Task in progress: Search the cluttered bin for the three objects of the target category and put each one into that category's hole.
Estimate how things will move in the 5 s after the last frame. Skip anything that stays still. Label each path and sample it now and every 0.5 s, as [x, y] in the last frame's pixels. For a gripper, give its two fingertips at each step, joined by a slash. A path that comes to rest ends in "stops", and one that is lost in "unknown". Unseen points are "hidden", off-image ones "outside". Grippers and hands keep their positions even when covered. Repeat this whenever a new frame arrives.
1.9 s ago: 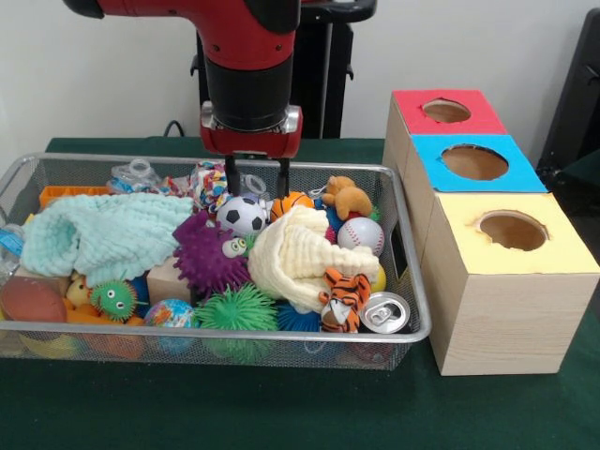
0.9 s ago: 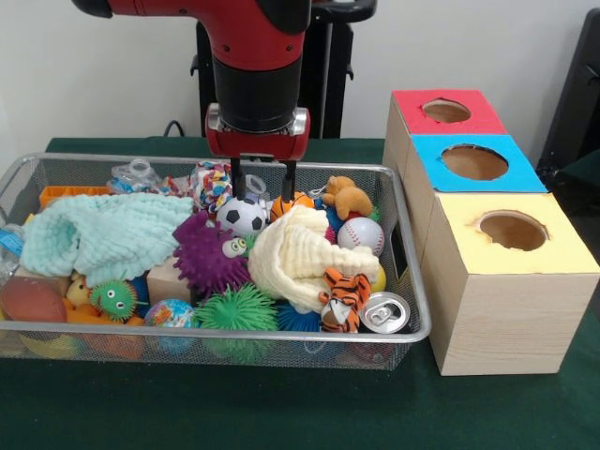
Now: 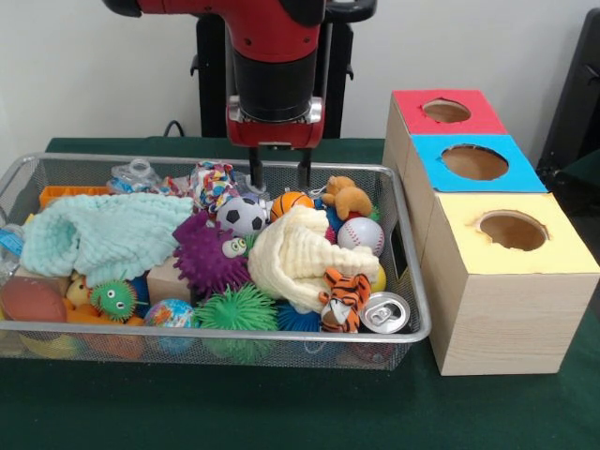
crumpled polka-dot paper: [213, 187] [213, 187] [213, 187] [204, 187] [185, 185] [180, 183] [186, 182] stops
gripper: [293, 188]/[258, 188] [302, 187]/[269, 188] [294, 186]/[262, 187] [265, 196]/[234, 196] [246, 197]/[216, 197] [242, 197]/[211, 197] [252, 188]/[221, 189] [252, 163]/[220, 163] [247, 144]/[214, 144] [233, 142]/[201, 141] [219, 149]/[188, 148]

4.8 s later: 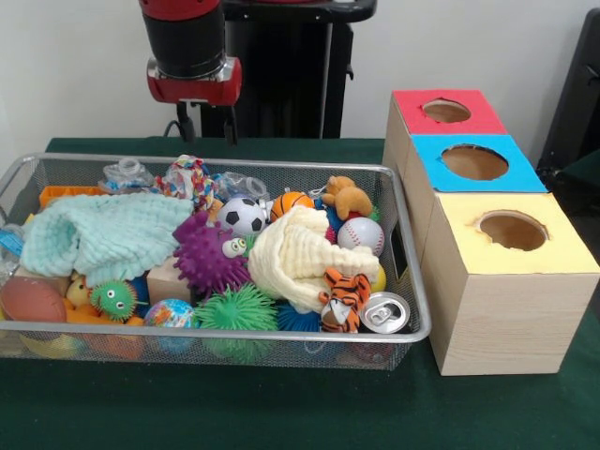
crumpled polka-dot paper: [187, 182] [188, 185] [188, 188] [188, 188] [188, 189] [182, 193] [176, 195] [173, 196] [173, 198] [174, 199] [178, 203]
gripper: [223, 146]/[191, 144] [213, 158]/[182, 156] [214, 169]/[183, 168] [216, 174]/[187, 174] [213, 176]/[184, 177] [205, 184]/[175, 184] [191, 190]/[160, 190] [187, 194]/[156, 193] [189, 197]/[157, 196] [191, 197]/[159, 197] [184, 198]/[166, 198]

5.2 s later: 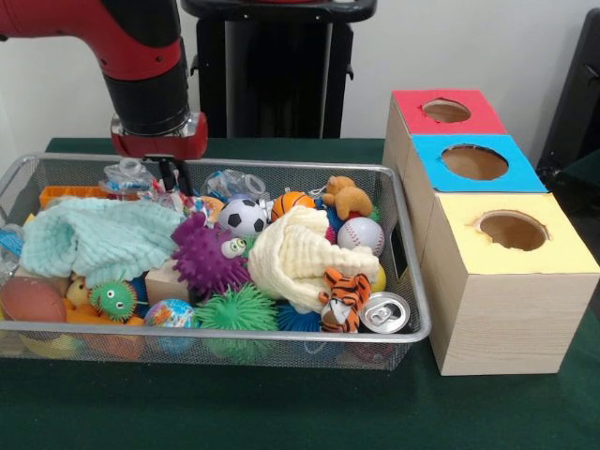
crumpled polka-dot paper: [180, 204] [186, 206] [186, 206] [185, 204] [181, 184] [198, 136] [222, 119] [249, 120] [277, 126] [305, 131] [339, 138]
gripper: [177, 198]/[176, 198] [183, 199]/[183, 199] [184, 199]/[184, 199] [182, 198]/[182, 198] [174, 168]/[174, 168] [185, 116]/[185, 116] [210, 98]/[210, 98] [237, 98]/[237, 98] [264, 108]/[264, 108] [292, 113]/[292, 113] [325, 121]/[325, 121]

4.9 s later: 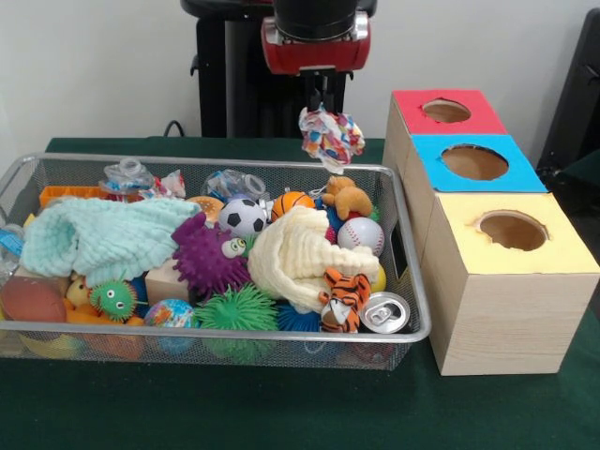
crumpled polka-dot paper: [331, 138] [371, 139] [400, 138] [425, 138] [452, 145] [457, 154] [458, 155] [445, 108] [446, 47] [471, 6] [483, 14]
gripper: [318, 120]/[318, 120] [359, 121]/[359, 121] [388, 121]/[388, 121] [413, 121]/[413, 121] [436, 127]/[436, 127] [451, 140]/[451, 140] [452, 143]/[452, 143] [435, 99]/[435, 99] [434, 24]/[434, 24] outside outside

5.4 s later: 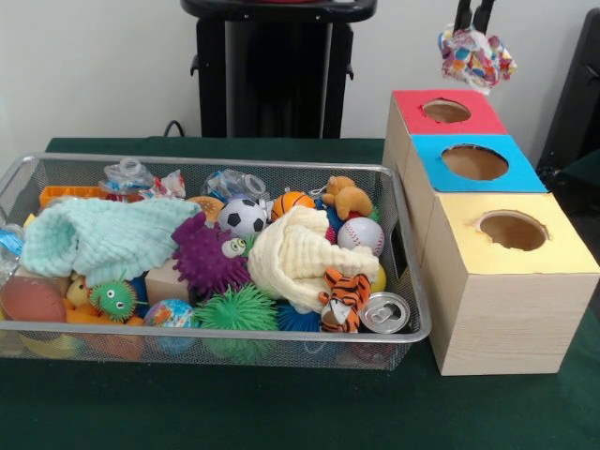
crumpled polka-dot paper: [476, 58] [472, 93] [481, 109] [496, 87] [511, 104] [517, 136] [517, 159] [524, 183] [536, 211] [537, 219] [521, 218]
gripper: [464, 28]/[464, 28] [458, 69]/[458, 69] [463, 89]/[463, 89] [477, 76]/[477, 76] [492, 74]/[492, 74] [498, 105]/[498, 105] [500, 135]/[500, 135] [500, 152]/[500, 152] [515, 180]/[515, 180] [520, 199]/[520, 199] [509, 198]/[509, 198]

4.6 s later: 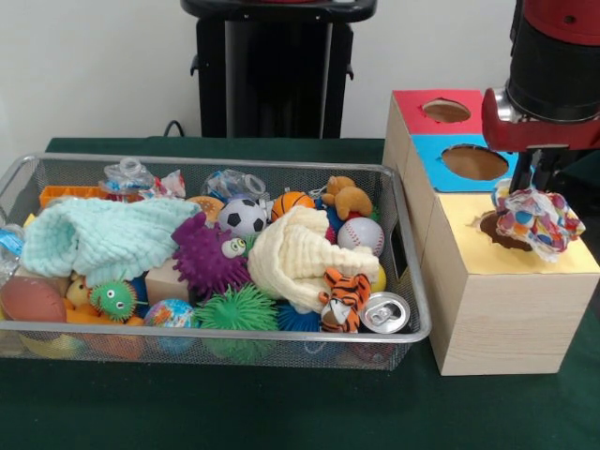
crumpled polka-dot paper: [537, 219] [519, 218] [512, 226] [507, 228] [518, 219] [528, 208] [529, 207] [527, 215] [524, 230] [520, 238] [518, 241]
gripper: [520, 199]/[520, 199] [503, 197]/[503, 197] [495, 205]/[495, 205] [487, 209]/[487, 209] [499, 202]/[499, 202] [510, 189]/[510, 189] [512, 186]/[512, 186] [510, 196]/[510, 196] [501, 222]/[501, 222] [493, 249]/[493, 249] [488, 246]/[488, 246]

